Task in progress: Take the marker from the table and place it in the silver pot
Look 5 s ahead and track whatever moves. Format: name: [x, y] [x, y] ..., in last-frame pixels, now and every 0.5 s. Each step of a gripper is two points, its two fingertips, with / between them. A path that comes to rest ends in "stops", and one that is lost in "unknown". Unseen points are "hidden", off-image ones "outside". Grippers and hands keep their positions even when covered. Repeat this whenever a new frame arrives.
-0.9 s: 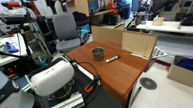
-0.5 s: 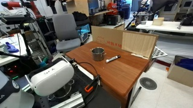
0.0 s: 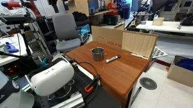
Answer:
gripper: [67, 10]/[58, 13] [78, 2]/[68, 4] [94, 0]/outside [104, 14]/[94, 8] [114, 28]/[106, 21] [120, 39]/[114, 31] [122, 50]/[117, 43] [124, 57]/[119, 51] [123, 58]/[118, 53] [124, 60]/[117, 56] [122, 60]/[118, 58]

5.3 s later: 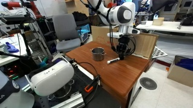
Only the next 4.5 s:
black and white marker: [115, 60] [114, 58] [115, 52] [109, 50] [102, 49] [100, 50] stops
gripper: [122, 60]/[120, 59] [122, 59]/[120, 58] [122, 51]/[120, 50] [120, 41]/[118, 40] [109, 43]/[107, 42] [106, 47]/[104, 46] [110, 48]/[103, 45] [106, 42]/[97, 40] [99, 31]/[90, 28] [98, 31]/[89, 28]

